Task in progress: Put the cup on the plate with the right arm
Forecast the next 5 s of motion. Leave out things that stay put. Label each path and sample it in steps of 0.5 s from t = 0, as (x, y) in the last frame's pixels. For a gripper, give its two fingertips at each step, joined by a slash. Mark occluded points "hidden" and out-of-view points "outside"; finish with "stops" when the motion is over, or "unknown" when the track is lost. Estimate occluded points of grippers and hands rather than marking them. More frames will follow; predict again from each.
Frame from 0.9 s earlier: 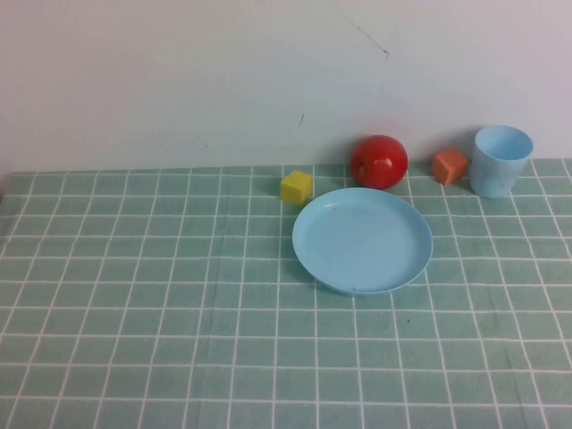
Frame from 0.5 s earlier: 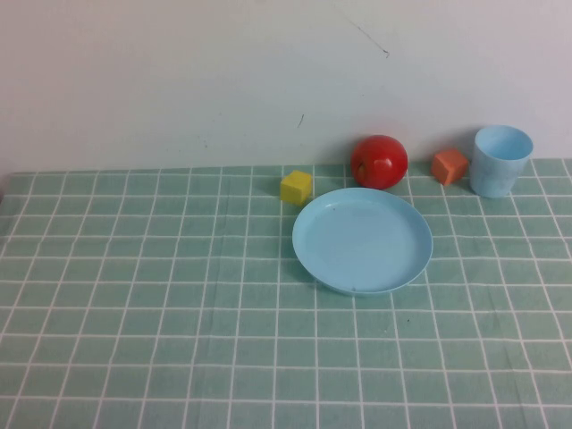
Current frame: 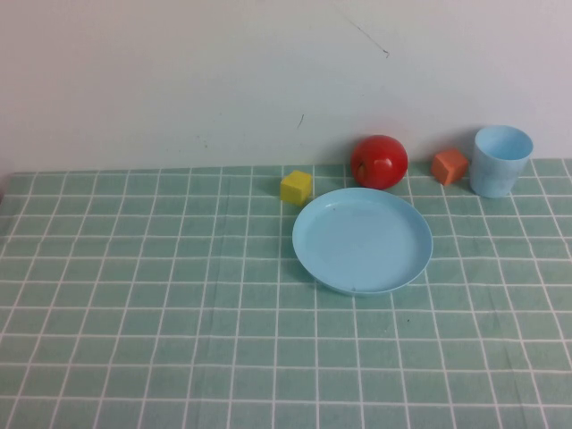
light blue cup: (500, 161) (500, 161) (500, 161) (500, 161) (500, 161) (500, 161) (500, 161) (498, 160) (478, 152) (412, 139) (384, 190)
robot's right gripper: outside outside outside outside outside (561, 123)/outside (520, 118)/(549, 111) (512, 149)/(528, 146) (514, 133)/(516, 133) (406, 133)/(408, 132) (377, 179)/(378, 178)

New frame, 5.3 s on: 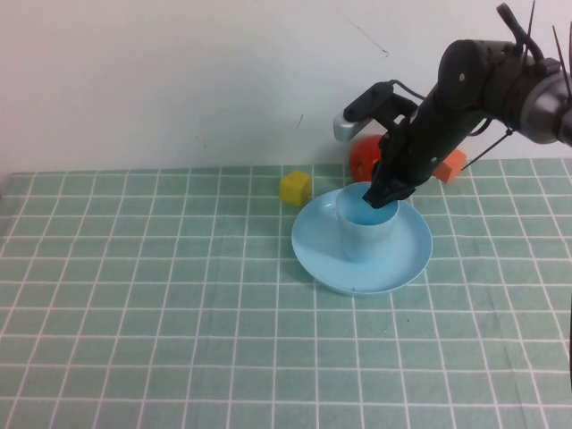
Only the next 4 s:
robot's right gripper: (376, 199)/(378, 197) (360, 164)/(376, 149) (562, 20)/(563, 20) outside outside outside outside outside outside

